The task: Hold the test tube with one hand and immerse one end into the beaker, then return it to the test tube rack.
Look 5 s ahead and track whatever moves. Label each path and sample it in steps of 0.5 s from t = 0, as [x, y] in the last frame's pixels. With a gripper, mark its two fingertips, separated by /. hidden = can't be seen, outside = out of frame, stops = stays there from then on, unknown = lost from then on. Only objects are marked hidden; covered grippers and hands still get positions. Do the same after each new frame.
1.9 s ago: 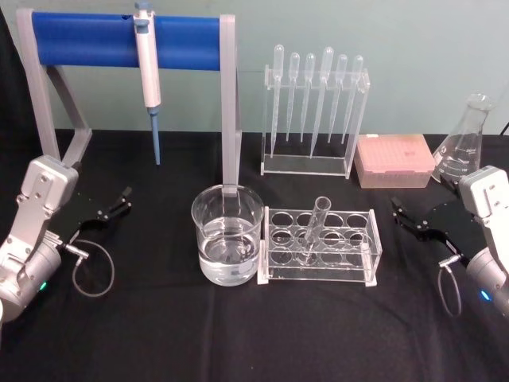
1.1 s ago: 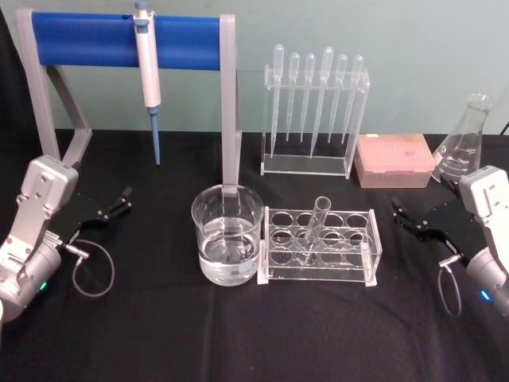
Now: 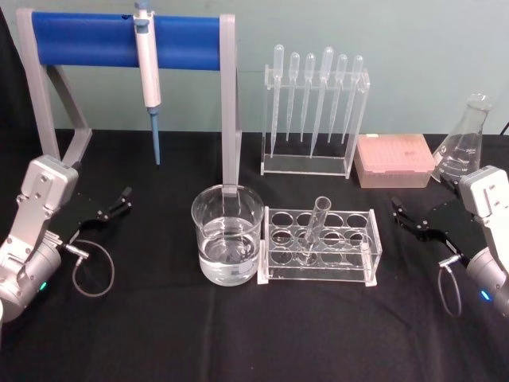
robot's right gripper: [396, 205]/[441, 181] [402, 189]/[449, 165] [407, 185]/[456, 159] [379, 245]/[416, 206] [345, 261]/[378, 217] [315, 252]/[348, 210] [306, 243]/[340, 204] [298, 242]/[331, 201] [295, 242]/[328, 201] [301, 232]/[321, 209] [309, 226]/[317, 215]

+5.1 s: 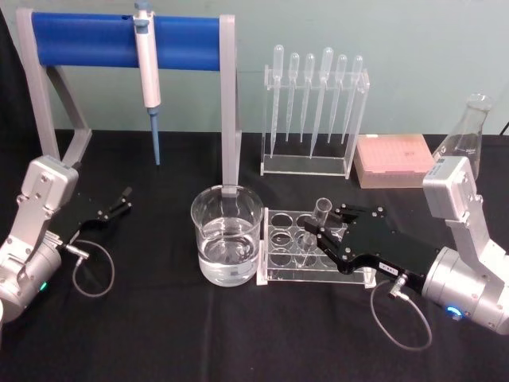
glass test tube: [314, 232] [318, 220] [317, 191] [320, 166] [320, 158] stops
robot's right gripper: [309, 226]/[317, 215] [315, 209]/[323, 199] [315, 173]/[323, 163] [318, 147]/[326, 137] [318, 139]/[326, 128] stops

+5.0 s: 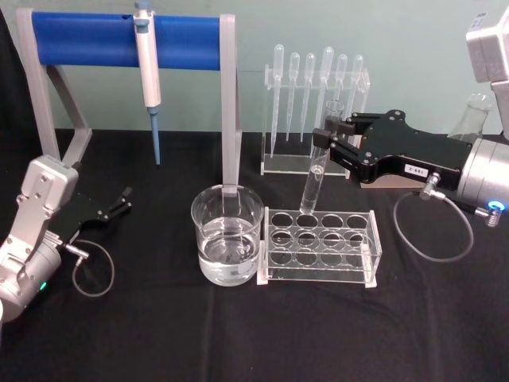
glass test tube: [320, 159] [320, 159] [320, 159] [320, 159] [320, 159] [320, 159] [320, 159] [318, 158] [312, 153] [306, 149] [290, 144]
robot's right gripper: [319, 140]/[326, 130] [319, 140]/[326, 130] [319, 140]/[326, 130] [319, 140]/[326, 130] [319, 140]/[326, 130] [319, 140]/[326, 130] [319, 140]/[326, 130] [318, 140]/[326, 130] [319, 140]/[326, 130] [319, 140]/[326, 130] [290, 122]/[298, 111]

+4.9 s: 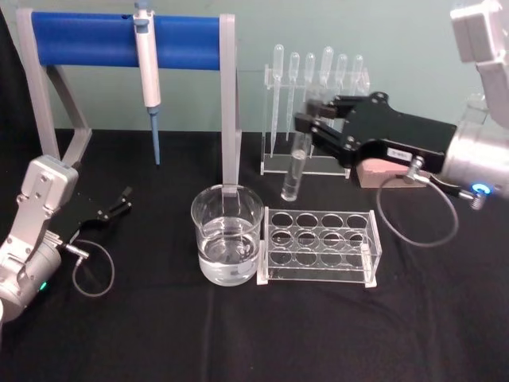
glass test tube: [301, 145] [244, 142] [233, 158] [234, 176] [236, 195] [237, 214] stops
robot's right gripper: [300, 125]/[308, 114] [240, 122]/[248, 110] [226, 140]/[235, 129] [223, 169]/[231, 159] [226, 192]/[234, 182] [231, 201]/[238, 191] stops

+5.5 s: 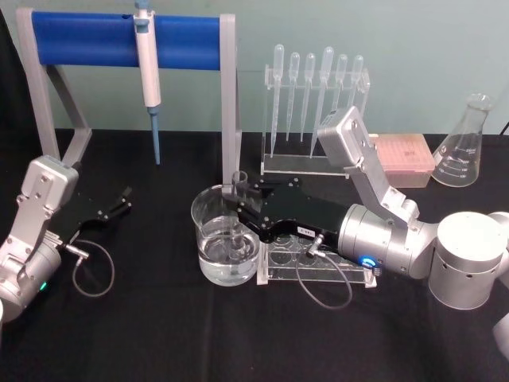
glass test tube: [239, 216] [239, 216] [239, 216] [239, 216] [239, 216] [239, 216] [239, 216] [239, 216] [239, 216] [238, 216] [241, 205]
robot's right gripper: [231, 204]/[239, 194] [231, 204]/[239, 194] [231, 204]/[239, 194] [231, 204]/[239, 194] [231, 204]/[239, 194] [231, 204]/[239, 194] [231, 204]/[239, 194] [231, 204]/[239, 194] [231, 204]/[239, 194] [231, 204]/[239, 194] [229, 194]/[237, 183]

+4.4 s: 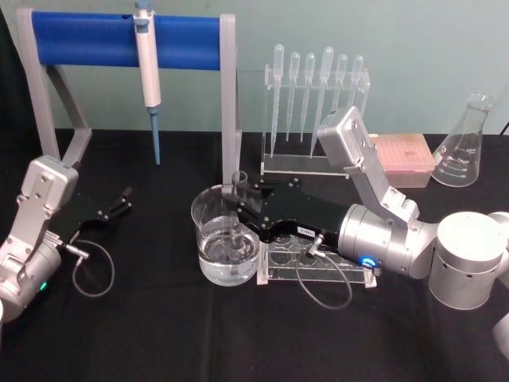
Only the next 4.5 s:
glass test tube: [239, 216] [236, 214] [258, 171] [293, 141] [328, 178] [329, 193] [322, 205] [316, 218] [318, 226] [319, 233]
robot's right gripper: [231, 204]/[239, 194] [230, 203]/[238, 192] [234, 149]/[242, 137] [292, 122]/[302, 109] [335, 165]/[344, 153] [328, 179]/[336, 168] [321, 189]/[330, 178] [314, 204]/[322, 194] [312, 208]/[320, 198] [303, 215]/[326, 189]

